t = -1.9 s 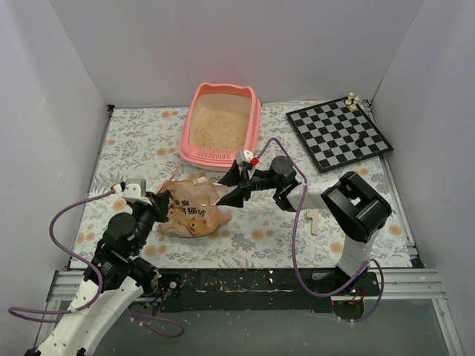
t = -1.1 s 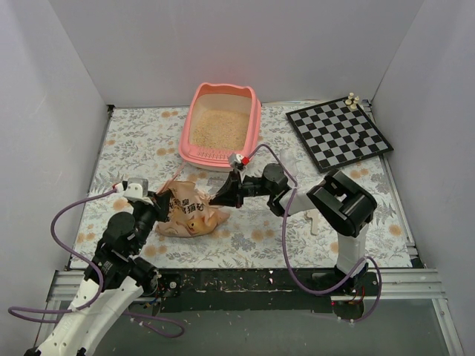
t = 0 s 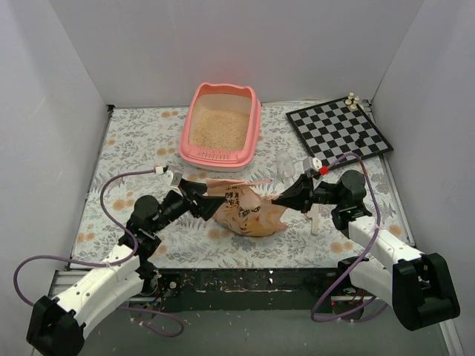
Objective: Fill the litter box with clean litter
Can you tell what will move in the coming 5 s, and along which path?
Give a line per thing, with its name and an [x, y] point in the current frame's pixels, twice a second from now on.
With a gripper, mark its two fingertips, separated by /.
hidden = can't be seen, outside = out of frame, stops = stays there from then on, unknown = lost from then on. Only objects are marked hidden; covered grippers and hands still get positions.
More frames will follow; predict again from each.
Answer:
peach cat litter bag: [246, 208] [247, 210] [247, 208] [244, 208] [243, 212] [244, 214] [246, 216] [248, 218] stops
robot's left gripper: [212, 185]/[225, 196] [221, 186]/[232, 198] [234, 193]/[235, 194] [221, 191]/[222, 191] [216, 206]/[217, 206] [219, 203]/[219, 203] [216, 215]/[217, 215] [214, 220]/[215, 220] stops
robot's right gripper: [271, 199]/[271, 199] [272, 201]/[272, 201] [273, 202]/[273, 202] [277, 197]/[277, 197] [276, 206]/[276, 206] [279, 207]/[279, 207] [283, 218]/[283, 218] [286, 194]/[290, 195] [244, 205]/[248, 194] [241, 219]/[242, 204] [248, 222]/[248, 221]

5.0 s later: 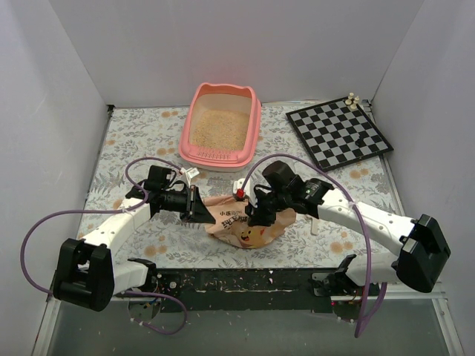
peach cat litter bag: [249, 220] [250, 220] [251, 219] [251, 219] [251, 219] [252, 218] [255, 216] [259, 217] stops
robot's left gripper: [215, 221]/[215, 221] [209, 194]/[214, 195] [205, 213]/[211, 211] [208, 216]/[213, 213] [215, 211]/[218, 208] [220, 208]/[220, 208] [214, 189]/[214, 189] [217, 187]/[221, 190] [227, 195]/[239, 212] [232, 198]/[240, 221] [241, 209]/[242, 212]
robot's right gripper: [248, 224]/[248, 218] [251, 220]/[251, 220] [253, 218]/[253, 218] [253, 218]/[253, 218] [252, 218]/[252, 218] [255, 218]/[255, 218] [264, 220]/[264, 220] stops

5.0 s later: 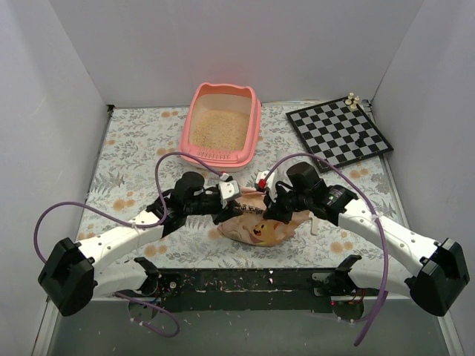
peach cat litter bag: [260, 218] [247, 220] [241, 222] [237, 225] [235, 225] [235, 225] [231, 228] [231, 227] [239, 215] [241, 211] [242, 212]
robot's left gripper: [241, 208]/[242, 213] [228, 210]/[228, 212] [219, 215]/[220, 217] [216, 215]/[216, 217] [216, 214]/[216, 216] [215, 214]/[216, 216] [213, 216]/[213, 218] [212, 216]/[212, 217] [219, 203]/[219, 205] [220, 202]/[224, 218] [234, 204]/[238, 218]
robot's right gripper: [263, 216]/[263, 216] [261, 214]/[261, 214] [256, 215]/[256, 215] [262, 211]/[264, 201] [268, 220]/[270, 207] [259, 217]/[261, 204] [254, 225]/[254, 213] [252, 221]/[252, 221] [268, 206]/[268, 206] [271, 210]/[271, 210] [270, 209]/[270, 209]

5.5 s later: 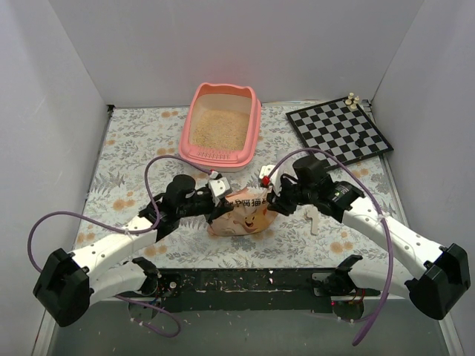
peach cat litter bag: [242, 213] [237, 215] [235, 216] [235, 209] [229, 208] stops
piano-patterned bag clip: [313, 220] [313, 220] [313, 220] [313, 220] [313, 220] [313, 220] [313, 220] [313, 220] [313, 214] [316, 205] [289, 184]
robot's left gripper: [233, 207]/[233, 209] [226, 211]/[227, 212] [224, 212]/[224, 214] [217, 190]/[218, 191] [212, 200]/[213, 201] [208, 199]/[209, 201] [207, 194]/[212, 199] [203, 186]/[215, 198] [203, 185]/[217, 199] [203, 185]/[217, 200] [222, 156]/[235, 170]
robot's right gripper: [267, 207]/[269, 200] [257, 210]/[258, 188] [251, 217]/[251, 210] [250, 204]/[250, 204] [246, 213]/[249, 204] [267, 183]/[287, 168] [311, 205]/[324, 205] [305, 212]/[317, 212] [313, 206]/[313, 206] [318, 203]/[318, 203] [293, 172]/[293, 172]

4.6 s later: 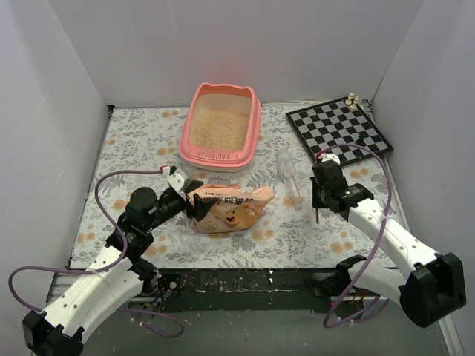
piano-patterned bag clip: [317, 204] [282, 180] [266, 171] [255, 169] [247, 174] [246, 178] [244, 183] [243, 183] [241, 180] [255, 172] [262, 179]
robot's left gripper: [203, 183]/[218, 198] [229, 154]/[240, 167] [243, 148]/[248, 155] [243, 143]/[244, 150] [242, 146]/[242, 147] [241, 148]/[241, 149] [240, 152]/[240, 154] [240, 153]/[240, 154] [239, 149]/[240, 158] [218, 148]/[229, 165] [210, 185]/[226, 198]
robot's right gripper: [318, 200]/[318, 200] [287, 172]/[287, 172] [275, 169]/[275, 169] [265, 168]/[265, 168] [257, 170]/[257, 170] [257, 173]/[261, 163] [259, 176]/[262, 162] [250, 184]/[250, 170] [246, 176]/[246, 176] [261, 170]/[261, 170] [266, 177]/[266, 177]

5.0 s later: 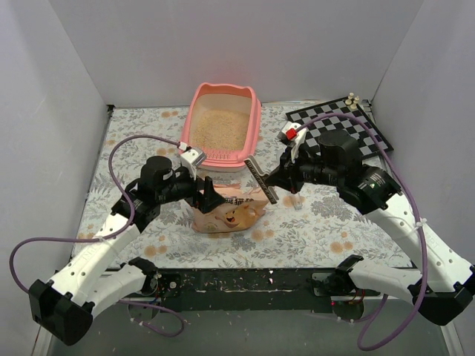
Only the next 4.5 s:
piano-patterned bag clip: [262, 179] [260, 181] [252, 186] [242, 188] [238, 190] [243, 197] [242, 203] stops
robot's left gripper: [209, 186]/[225, 199] [204, 194]/[220, 208] [210, 202]/[211, 203] [210, 204]/[211, 205] [210, 204]/[211, 205] [209, 204]/[210, 205] [209, 206]/[210, 207] [208, 206]/[210, 207] [209, 205]/[210, 206] [206, 196]/[215, 204]
robot's right gripper: [266, 178]/[266, 178] [264, 179]/[264, 179] [256, 183]/[256, 183] [245, 185]/[245, 185] [241, 186]/[241, 186] [245, 193]/[245, 193] [245, 201]/[245, 201] [244, 203]/[244, 202] [247, 210]/[247, 200] [249, 200]/[252, 176]

